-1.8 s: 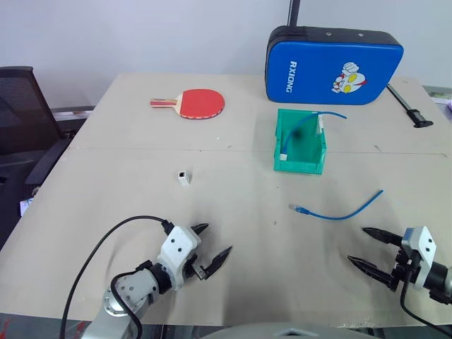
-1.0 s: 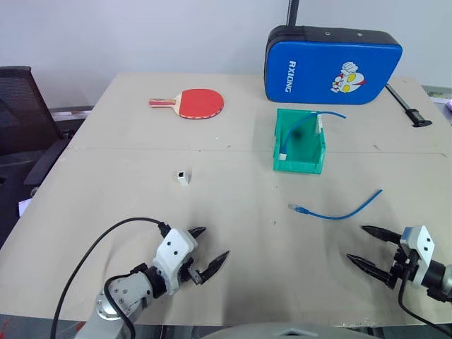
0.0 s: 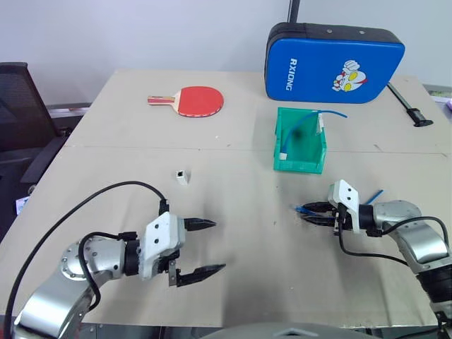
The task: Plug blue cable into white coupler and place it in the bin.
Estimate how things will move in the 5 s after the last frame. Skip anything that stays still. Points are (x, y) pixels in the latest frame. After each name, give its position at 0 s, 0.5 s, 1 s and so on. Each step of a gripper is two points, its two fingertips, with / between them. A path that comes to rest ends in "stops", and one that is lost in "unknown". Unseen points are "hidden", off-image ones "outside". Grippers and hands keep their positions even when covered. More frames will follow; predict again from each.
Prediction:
blue network cable: (337, 215) (317, 205) (298, 195) (293, 193) (293, 189) (295, 183) (301, 170) (302, 165) (305, 159) (316, 145) (309, 139)
left gripper: (216, 224)/(226, 265) (211, 209)/(222, 247) (206, 195)/(219, 230) (228, 179)/(238, 209) (247, 180)/(253, 200) (259, 188)/(262, 195) (271, 183)/(273, 185) (276, 185)/(279, 188) (274, 188)/(281, 194) (239, 187)/(256, 197) (165, 182)/(186, 182)
right gripper: (301, 206)/(300, 217) (284, 195)/(283, 213) (266, 183)/(265, 209) (292, 194)/(283, 224) (305, 206)/(294, 234) (308, 210)/(294, 237) (293, 190)/(281, 207) (282, 168)/(275, 176) (282, 163)/(278, 167) (290, 150)/(287, 153) (281, 146)/(278, 149)

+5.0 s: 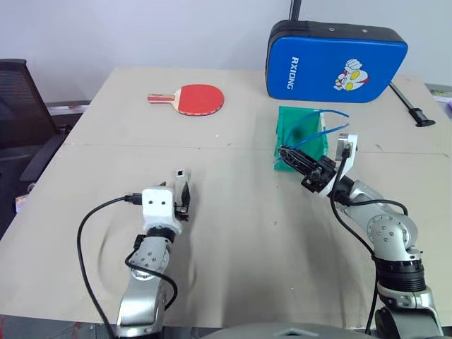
blue network cable: (309, 139) (307, 136) (306, 138) (305, 139) (305, 141) (303, 141) (306, 119) (310, 103) (305, 110) (300, 117) (299, 121)
small white coupler: (183, 178) (182, 174) (182, 173) (182, 173) (178, 173) (184, 171) (228, 162) (256, 156) (257, 159) (261, 169) (264, 172)
left gripper: (165, 182)/(186, 182) (172, 174)/(189, 172) (174, 173)/(190, 171) (175, 172)/(191, 169) (174, 169)/(185, 170) (180, 169)/(190, 169) (224, 159)/(234, 163) (253, 151)/(263, 159) (255, 155)/(265, 163) (259, 164)/(268, 172) (261, 165)/(272, 175)
right gripper: (281, 146)/(278, 149) (277, 143)/(273, 147) (277, 145)/(273, 148) (276, 147)/(272, 150) (275, 148)/(272, 152) (274, 148)/(270, 152) (265, 137)/(260, 142) (258, 133)/(254, 139) (257, 144)/(254, 151) (259, 156)/(257, 163) (261, 159)/(259, 166)

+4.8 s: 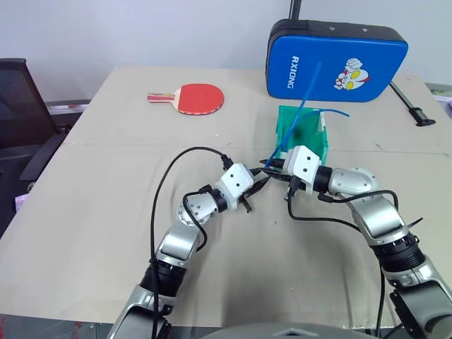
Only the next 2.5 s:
blue network cable: (297, 120) (302, 121) (308, 119) (320, 104) (337, 96) (329, 114)
small white coupler: (263, 174) (266, 170) (269, 163) (278, 146) (299, 134) (295, 140)
left gripper: (261, 169)/(270, 177) (262, 158)/(274, 174) (262, 150)/(277, 172) (258, 148)/(275, 166) (243, 134)/(261, 149) (231, 152)/(249, 167)
right gripper: (260, 161)/(258, 168) (263, 156)/(260, 163) (268, 148)/(264, 154) (281, 128)/(276, 133) (310, 121)/(304, 127) (342, 150)/(324, 165)

